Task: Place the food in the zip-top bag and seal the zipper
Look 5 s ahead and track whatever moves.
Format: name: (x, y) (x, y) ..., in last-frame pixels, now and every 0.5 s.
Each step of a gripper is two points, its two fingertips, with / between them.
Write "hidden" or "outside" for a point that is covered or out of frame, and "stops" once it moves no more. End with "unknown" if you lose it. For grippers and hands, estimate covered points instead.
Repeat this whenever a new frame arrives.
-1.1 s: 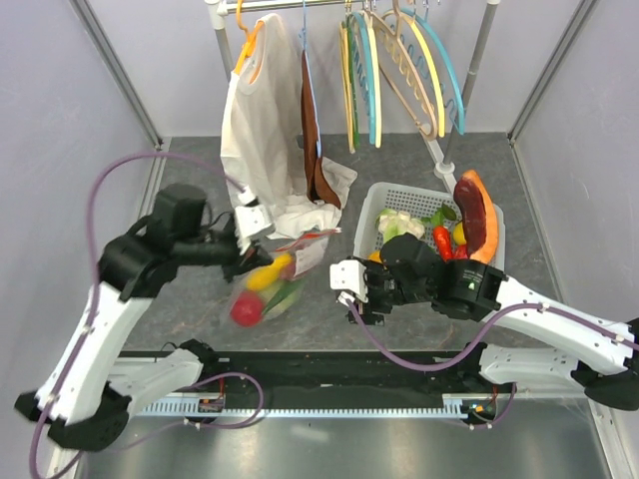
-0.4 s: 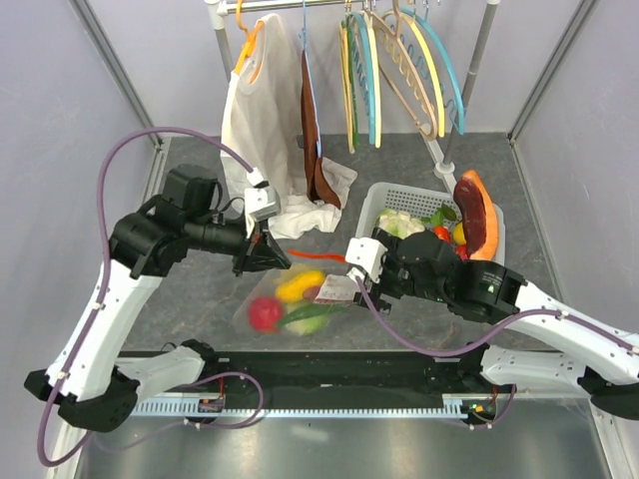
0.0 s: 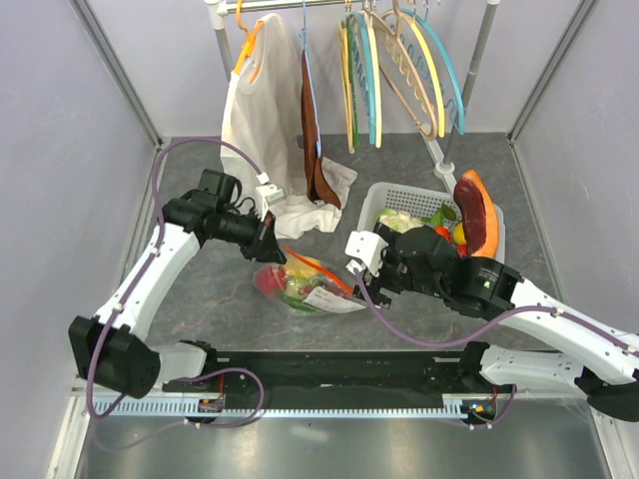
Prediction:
clear zip-top bag with orange zipper: (308, 284) (276, 284) (288, 294) (286, 297) (294, 293) (295, 291) (295, 291) (268, 275) (238, 280) (267, 292) (275, 298)
round red toy fruit: (271, 280) (248, 303) (250, 304) (248, 302) (257, 285) (257, 285) (258, 283) (235, 250) (224, 245) (291, 261) (308, 270)
yellow toy mango: (303, 267) (279, 274) (287, 287) (285, 289) (293, 285) (294, 284) (294, 283) (270, 266) (247, 282) (277, 296) (289, 303)
green toy chili pepper: (299, 303) (278, 301) (280, 313) (278, 314) (277, 307) (278, 308) (277, 306) (248, 280) (219, 277) (263, 276) (274, 273)
light green toy cabbage: (299, 289) (280, 301) (283, 314) (280, 314) (282, 309) (283, 308) (283, 307) (252, 276) (216, 270) (267, 268) (275, 263)
purple toy grapes: (329, 290) (302, 286) (308, 305) (307, 306) (310, 305) (315, 305) (311, 305) (276, 291) (235, 295) (255, 290) (266, 294)
robot's left gripper: (287, 260)/(287, 260) (287, 253)/(287, 253) (284, 264)/(284, 264) (274, 256)/(277, 269) (224, 262)/(238, 281) (226, 267)/(237, 280) (234, 274)/(234, 274) (212, 238)/(212, 238) (221, 231)/(221, 231) (297, 238)/(300, 241) (252, 251)/(257, 272)
robot's right gripper: (360, 285)/(372, 246) (326, 278)/(334, 238) (302, 273)/(306, 240) (299, 271)/(299, 271) (300, 270)/(300, 270) (300, 270)/(300, 270) (300, 271)/(300, 271) (286, 285)/(286, 285) (272, 320)/(278, 302) (320, 310)/(328, 272) (328, 313)/(332, 273)

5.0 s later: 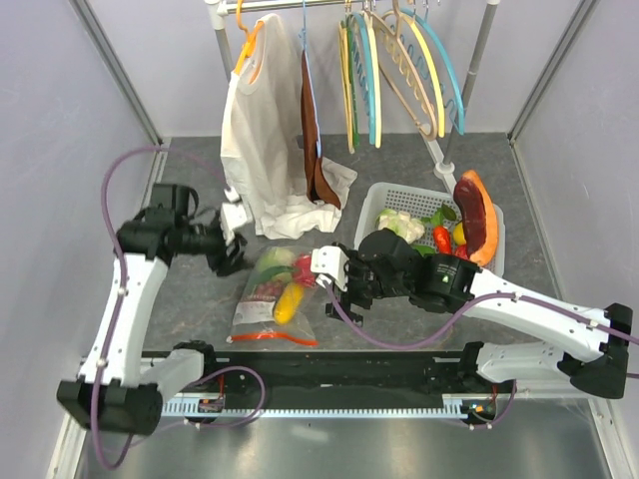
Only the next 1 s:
clear zip-top bag with orange zipper: (275, 297) (290, 311) (309, 304)
round red toy fruit: (308, 269) (321, 281) (326, 267)
yellow toy mango: (289, 302) (300, 313) (316, 299)
green toy chili pepper: (274, 272) (276, 290) (288, 290)
light green toy cabbage: (276, 262) (270, 285) (284, 273)
purple toy grapes: (266, 293) (275, 308) (299, 308)
robot's left gripper: (249, 243)/(255, 264) (309, 288)/(309, 306) (329, 265)/(335, 282)
robot's right gripper: (328, 313)/(331, 274) (348, 280)/(365, 244) (356, 268)/(377, 235)

